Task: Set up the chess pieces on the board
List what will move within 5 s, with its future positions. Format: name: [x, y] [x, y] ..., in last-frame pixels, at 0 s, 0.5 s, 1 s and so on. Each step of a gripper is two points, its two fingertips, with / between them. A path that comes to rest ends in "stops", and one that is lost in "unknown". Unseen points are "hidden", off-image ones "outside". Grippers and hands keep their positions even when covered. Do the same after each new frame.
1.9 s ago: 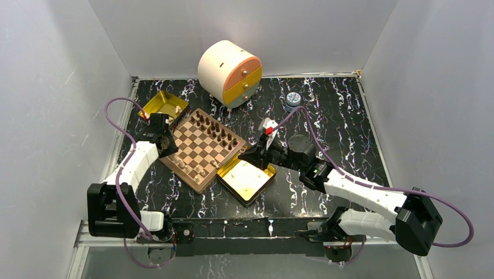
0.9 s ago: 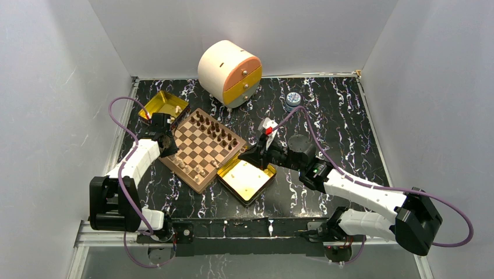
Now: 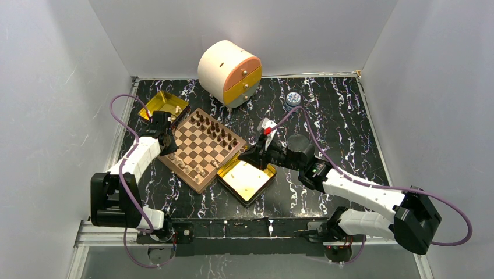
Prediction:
light wooden chess piece: [242, 151] [238, 154] [231, 154] [225, 153] [221, 151] [219, 150] [220, 153] [229, 172] [250, 170] [251, 173] hidden
robot's left gripper: [168, 152]/[170, 151] [165, 144]/[172, 141] [200, 127]/[205, 125] [218, 135]/[223, 133] [220, 145]/[223, 143] [222, 145]/[224, 144] [222, 144]/[223, 144] [222, 144]/[222, 144] [208, 141]/[211, 140] [188, 146]/[195, 145] [181, 149]/[190, 149]
robot's right gripper: [239, 154]/[239, 154] [237, 154]/[237, 154] [231, 155]/[231, 154] [225, 154]/[226, 154] [221, 152]/[221, 152] [219, 152]/[219, 152] [218, 152]/[218, 152] [221, 153]/[226, 151] [234, 150]/[239, 147] [251, 168]/[256, 163] [253, 175]/[253, 167]

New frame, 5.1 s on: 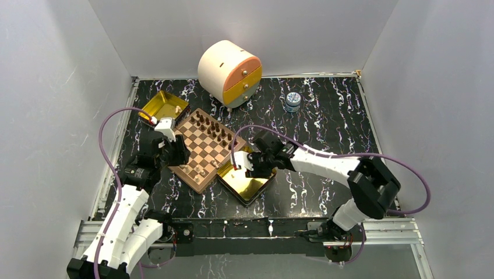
light wooden chess piece: hidden hidden hidden hidden [233, 152] [222, 151] [219, 151] [218, 150] [214, 146] [188, 140] [170, 141]
robot's left gripper: [181, 152]/[190, 151] [177, 150]/[186, 150] [176, 150]/[185, 150] [183, 145]/[190, 144] [207, 147]/[213, 145] [214, 148]/[218, 146] [216, 150]/[218, 149] [217, 150]/[218, 149] [214, 148]/[216, 148] [181, 135]/[183, 134] [152, 144]/[154, 143]
robot's right gripper: [254, 177]/[253, 169] [253, 175]/[250, 166] [254, 173]/[252, 169] [250, 168]/[249, 165] [231, 150]/[232, 147] [220, 150]/[222, 147] [219, 151]/[220, 148] [219, 152]/[220, 149] [215, 158]/[220, 148] [229, 165]/[237, 145] [237, 168]/[247, 149]

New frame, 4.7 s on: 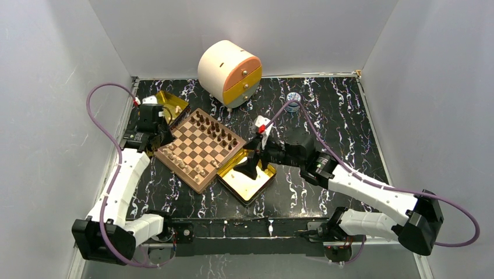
light wooden chess piece: [174, 139] [168, 142] [162, 144] stops
robot's left gripper: [166, 137]/[168, 136] [154, 145]/[156, 144] [156, 145]/[157, 144] [158, 147]/[160, 146] [158, 146]/[160, 146] [159, 146]/[161, 146] [158, 147]/[161, 146] [156, 145]/[161, 142] [158, 131]/[166, 127] [173, 139]/[178, 136] [170, 133]/[175, 130]
robot's right gripper: [233, 167]/[243, 147] [238, 167]/[249, 148] [238, 168]/[248, 149] [238, 167]/[248, 148] [237, 168]/[248, 149] [237, 168]/[248, 149] [237, 168]/[247, 149] [235, 165]/[247, 148] [226, 153]/[235, 147] [218, 158]/[222, 155] [213, 163]/[218, 160]

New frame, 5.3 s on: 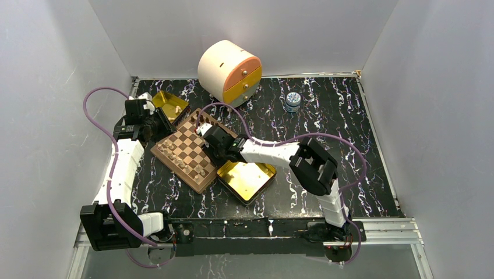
robot's left gripper: [170, 133]/[175, 130] [170, 133]/[175, 130] [170, 133]/[175, 131] [173, 133]/[177, 131] [184, 140]/[188, 138] [199, 147]/[203, 146] [211, 153]/[214, 152] [209, 155]/[214, 154] [210, 156]/[213, 156] stops
robot's right gripper: [213, 163]/[216, 160] [212, 164]/[217, 160] [214, 166]/[219, 161] [215, 164]/[216, 162] [210, 156]/[211, 154] [226, 146]/[228, 145] [238, 146]/[240, 145] stops

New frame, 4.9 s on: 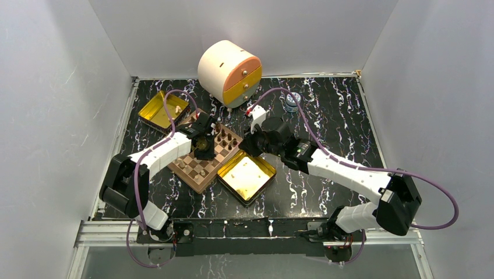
light wooden chess pawn: [211, 160] [210, 157] [195, 150] [179, 143] [176, 146] stops
robot's left gripper: [209, 159]/[212, 159] [210, 157]/[211, 157] [197, 141]/[199, 141] [180, 142]/[182, 141] [176, 147]/[178, 146] [174, 147]/[176, 147] [175, 149]/[177, 148] [173, 146]/[178, 145] [195, 135]/[200, 133] [208, 127]/[213, 126] [224, 125]/[229, 126]
robot's right gripper: [240, 145]/[242, 144] [241, 145]/[242, 144] [241, 146]/[242, 145] [240, 147]/[241, 146] [240, 148]/[241, 147] [240, 148]/[241, 147] [240, 148]/[241, 147] [238, 149]/[240, 148] [226, 139]/[228, 139] [225, 121]/[226, 122] [224, 118]/[225, 119]

